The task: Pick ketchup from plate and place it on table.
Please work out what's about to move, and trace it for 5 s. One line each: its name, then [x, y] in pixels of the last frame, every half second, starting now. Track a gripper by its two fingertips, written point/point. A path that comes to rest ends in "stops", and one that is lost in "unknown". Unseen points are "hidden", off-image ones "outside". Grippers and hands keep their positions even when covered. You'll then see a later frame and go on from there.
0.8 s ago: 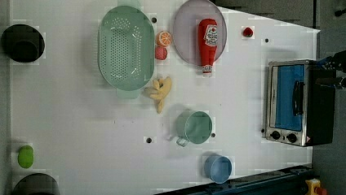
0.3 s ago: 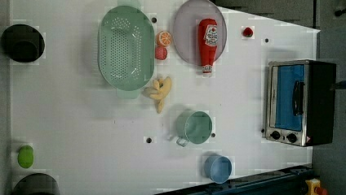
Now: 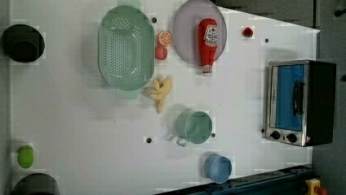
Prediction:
red plush ketchup bottle: [208, 45] [208, 45] [208, 45] [208, 45] [208, 45] [209, 45] [213, 44] [227, 52] [260, 68] [293, 84] [259, 103]
black robot gripper: [344, 62]/[341, 79] [284, 59]/[299, 81] [237, 60]/[255, 73] [218, 51]/[234, 59] [202, 44]/[215, 47] [199, 45]/[212, 46] [203, 43]/[215, 44] [218, 49]/[231, 51] [250, 64]/[264, 66] [282, 80]/[297, 81] [250, 99]/[264, 101]

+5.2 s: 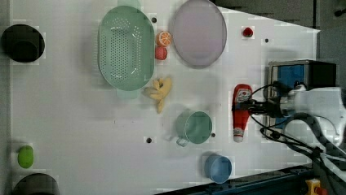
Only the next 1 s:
red plush ketchup bottle: [241, 110] [226, 108] [221, 108]
black robot gripper: [234, 107]/[247, 109] [224, 106]/[240, 111] [252, 93]/[269, 103]

